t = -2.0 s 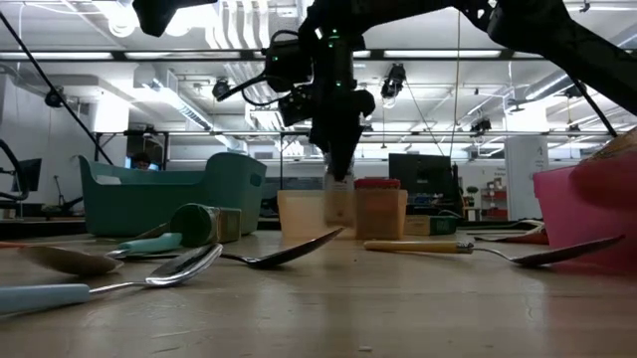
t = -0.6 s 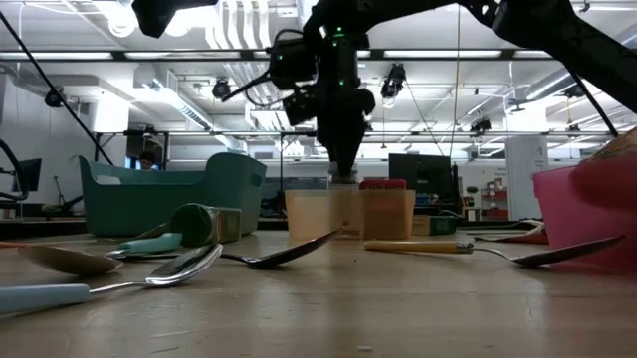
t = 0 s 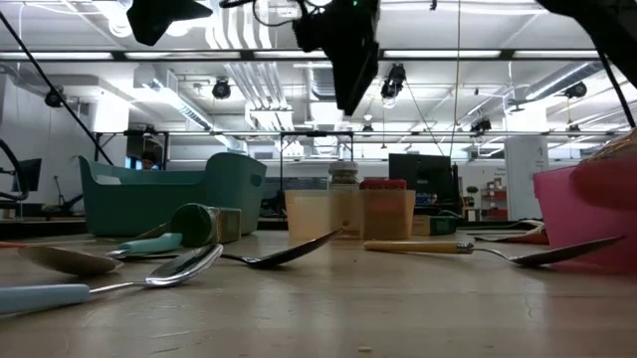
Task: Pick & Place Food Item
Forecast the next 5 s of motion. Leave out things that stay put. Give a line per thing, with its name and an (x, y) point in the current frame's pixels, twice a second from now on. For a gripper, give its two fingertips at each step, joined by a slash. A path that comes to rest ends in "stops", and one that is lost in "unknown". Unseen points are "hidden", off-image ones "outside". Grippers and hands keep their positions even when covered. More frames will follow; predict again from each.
robot's left gripper: (213, 14)/outside (207, 28)/outside (213, 42)/outside (183, 99)/(184, 48) (48, 115)/(80, 68) outside outside outside outside outside outside
robot's right gripper: (342, 109)/(349, 115) (376, 74)/(375, 74) (433, 17)/(438, 36) (445, 55)/(443, 75) (447, 61)/(444, 77) (453, 59)/(446, 75) stops

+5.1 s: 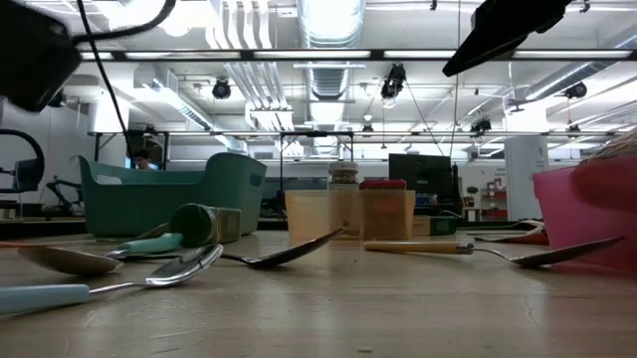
small jar of brown spice: hidden hidden hidden hidden hidden hidden hidden hidden (334, 45) (347, 101) (360, 153)
robot's left gripper: outside (57, 70)/outside (338, 10)/outside outside outside outside outside outside outside outside outside
robot's right gripper: (457, 61)/(446, 74) outside outside outside outside outside outside outside (339, 37)/(334, 39) (325, 97)/(324, 98) (363, 154)/(364, 155)

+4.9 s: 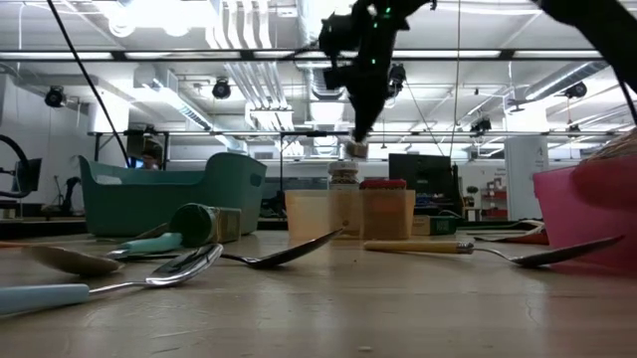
small jar of brown spice: (357, 145) (372, 184) hidden hidden hidden hidden hidden hidden hidden hidden hidden
robot's left gripper: outside outside (210, 7)/outside (213, 5)/outside (213, 5)/outside (213, 5)/outside (213, 6)/outside (214, 5)/outside (215, 5)/outside outside outside
robot's right gripper: (358, 141)/(359, 142) (373, 179)/(373, 180) (376, 194)/(375, 196) (379, 204)/(378, 207) (378, 205)/(377, 208) (377, 204)/(378, 207) (379, 204)/(380, 207) (377, 172)/(378, 175) (379, 108)/(382, 114) (407, 88)/(407, 88) (407, 94)/(407, 95)

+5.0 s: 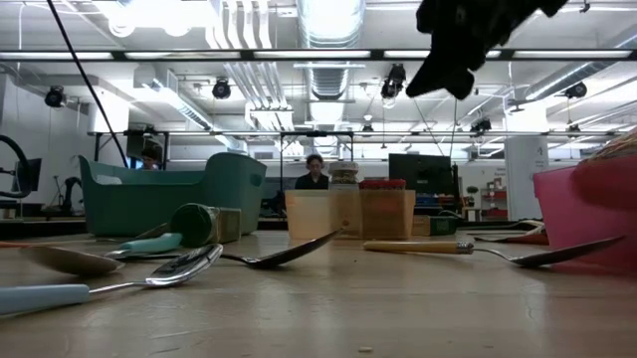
robot's left gripper: outside outside outside (247, 24)/outside (248, 29)/outside (243, 35)/(259, 9) stops
robot's right gripper: (407, 94)/(407, 95) (399, 108)/(399, 109) (457, 164)/(463, 166) (472, 171)/(476, 171) (431, 156)/(444, 160) (422, 162)/(424, 166) (420, 161)/(425, 165) (419, 164)/(421, 167) (419, 171)/(425, 177) (430, 180)/(431, 188) (431, 192)/(424, 188)

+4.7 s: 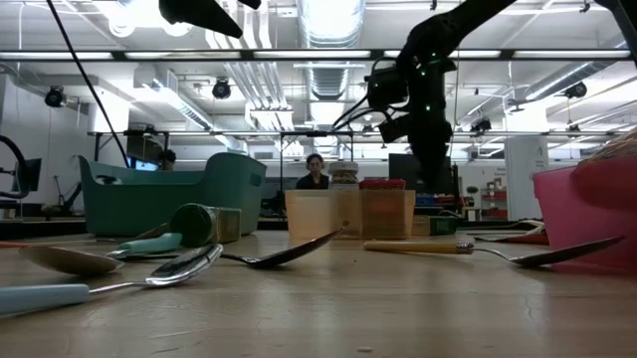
green-lidded tan spice container: (430, 226) (430, 226) (430, 226) (431, 226) (435, 226) (439, 224) (438, 199) (419, 132) (407, 67) (415, 29) (389, 18)
robot's left gripper: (243, 35)/(260, 7) (243, 35)/(260, 7) (243, 35)/(260, 7) (243, 35)/(260, 7) (242, 36)/(258, 9) (242, 36)/(258, 9) (242, 36)/(258, 9) (244, 31)/(264, 6) (264, 20)/(302, 5) (295, 40)/(337, 38) (324, 27)/(363, 22)
robot's right gripper: (428, 189)/(427, 188) (424, 193)/(414, 188) (431, 205)/(408, 201) (436, 235)/(411, 229) (443, 234)/(419, 228) (440, 234)/(421, 231) (430, 204)/(417, 201) (411, 128)/(414, 137) (375, 8)/(376, 40) outside outside

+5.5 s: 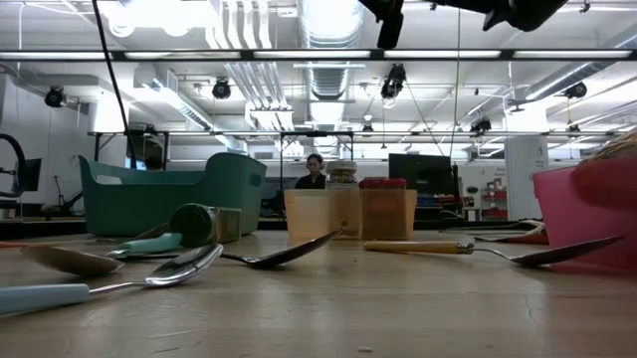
green-lidded tan spice container: (392, 21) (394, 15) (395, 8) (394, 7) (397, 3) (397, 1) (393, 0) (392, 10) (392, 9) (388, 2) (386, 0)

